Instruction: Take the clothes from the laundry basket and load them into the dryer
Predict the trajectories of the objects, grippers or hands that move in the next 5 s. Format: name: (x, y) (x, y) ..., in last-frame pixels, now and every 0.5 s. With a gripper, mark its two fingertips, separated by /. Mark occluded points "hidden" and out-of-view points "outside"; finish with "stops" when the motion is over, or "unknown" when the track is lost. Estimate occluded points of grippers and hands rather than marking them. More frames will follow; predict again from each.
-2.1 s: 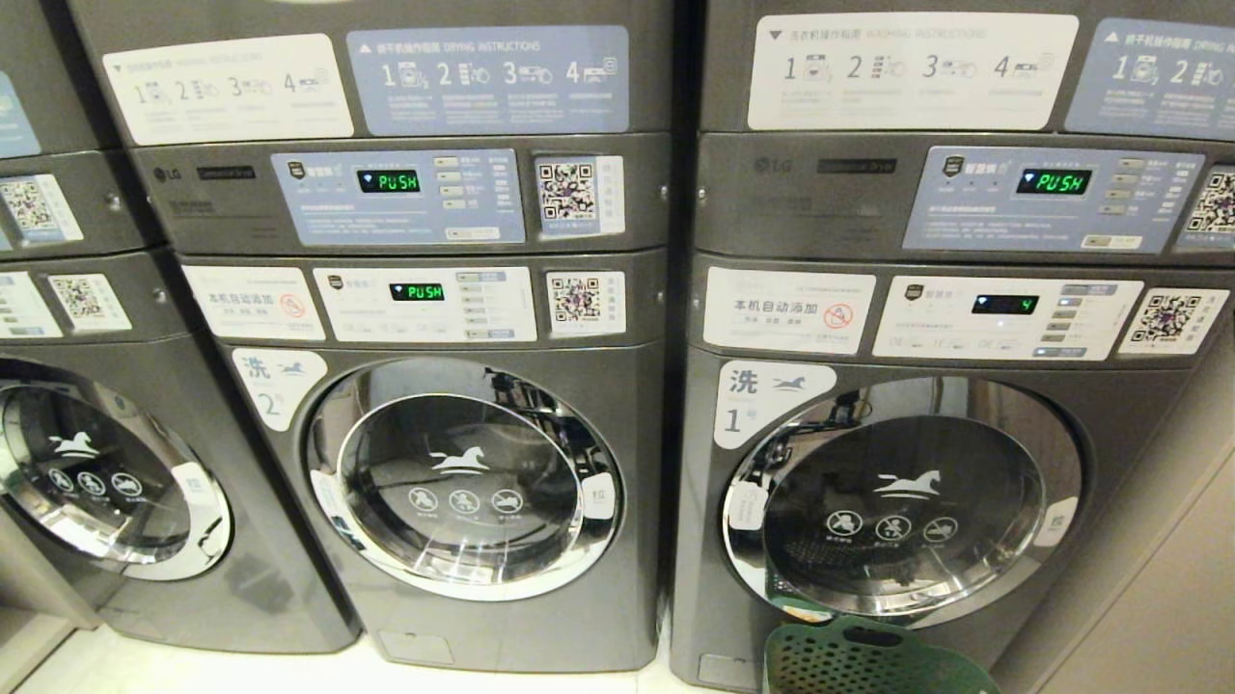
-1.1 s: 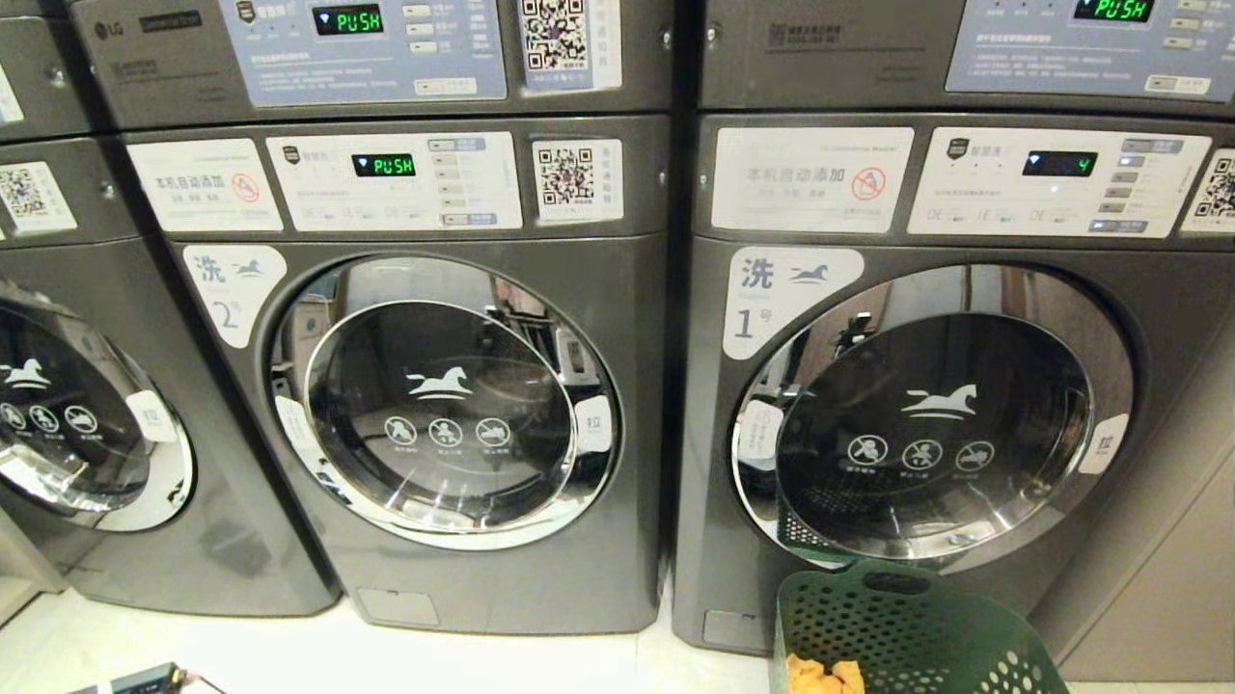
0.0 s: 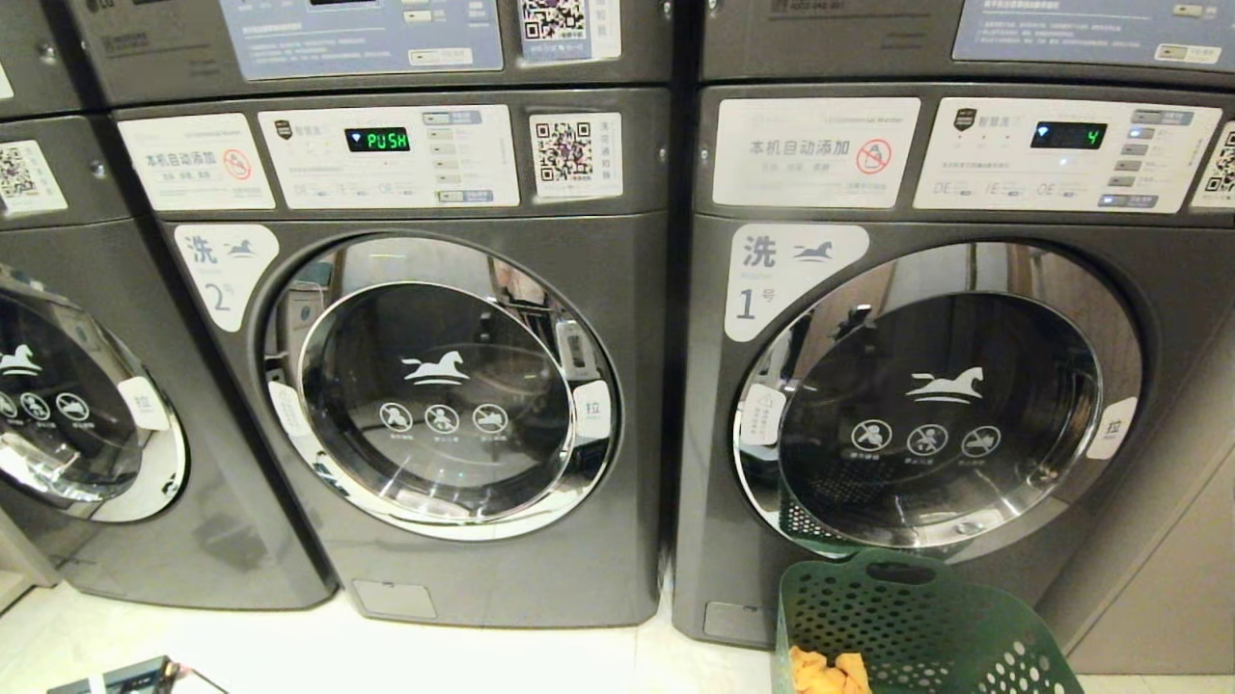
orange cloth: (828, 679) (830, 669) (836, 651) (842, 628) (846, 601) (854, 577) (864, 554) (875, 533) (883, 522) stops

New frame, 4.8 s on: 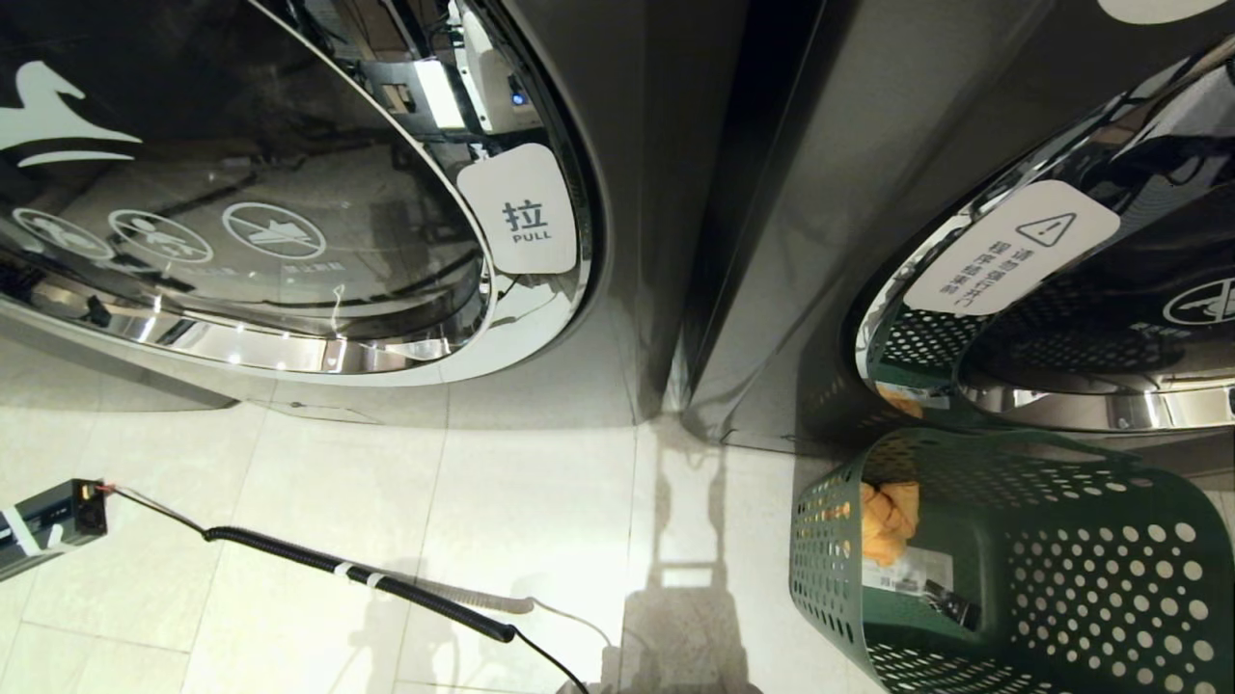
right gripper: outside (1112, 583)/(1112, 556) (1023, 570)/(1023, 543) (1032, 605)/(1032, 578) (1037, 639)/(1037, 612) (987, 628)/(989, 616) (958, 582)/(960, 566) (918, 566)/(920, 533) (903, 553)/(909, 517) (899, 547)/(904, 521) (895, 546)/(899, 520)

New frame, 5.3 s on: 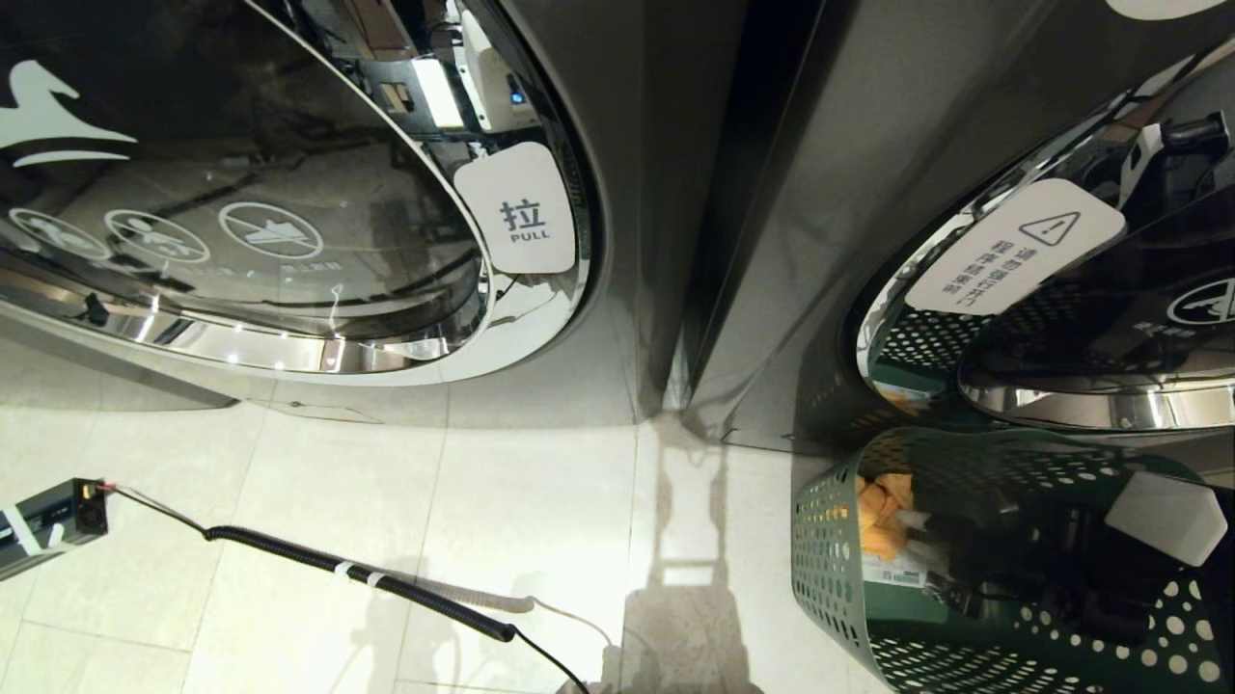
orange cloth: (882, 515) (880, 509) (880, 507) (880, 509) (889, 537) (917, 570) (964, 606) (1018, 610) (1058, 574) (1101, 605) (1176, 673)
right gripper: (893, 546)/(895, 517) (893, 541)/(885, 493) (894, 537)/(888, 495) (897, 533)/(897, 508) (917, 552)/(920, 532) (949, 568)/(951, 553) (998, 587)/(1000, 575) (1062, 594)/(1065, 582) (1117, 560)/(1121, 547) (1186, 609)/(1191, 594) outside

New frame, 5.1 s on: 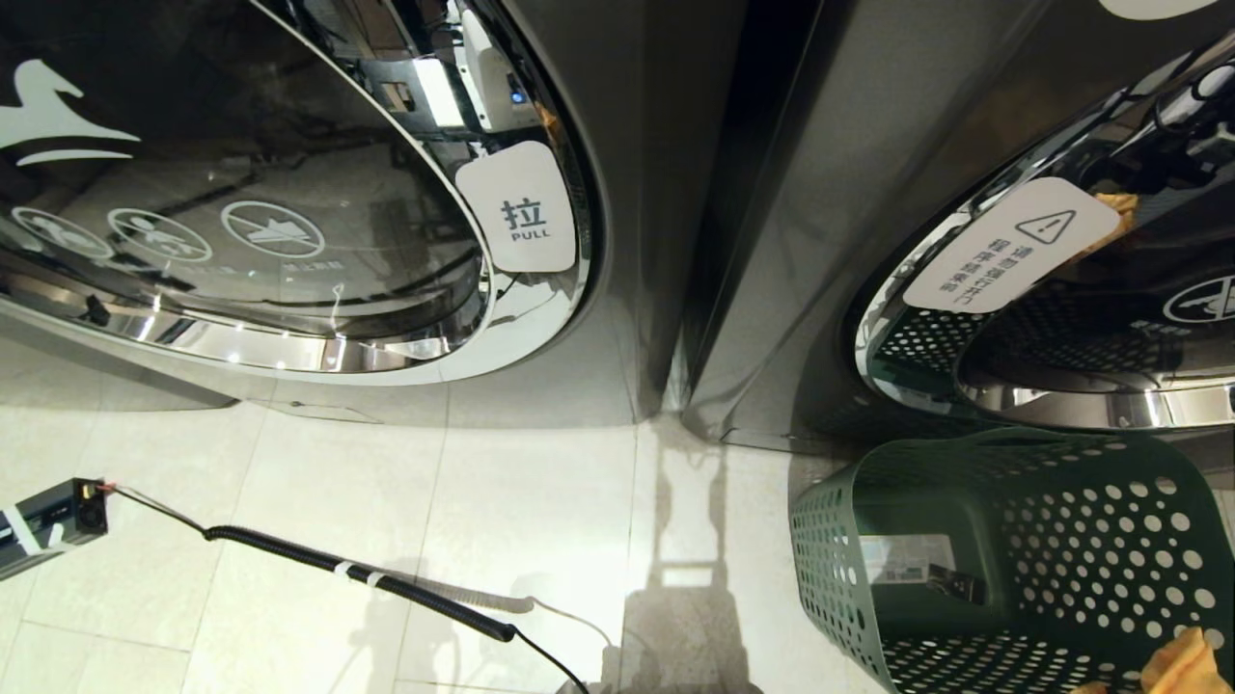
orange cloth: (1187, 682) (1187, 685) (1187, 688) (1154, 688) stops

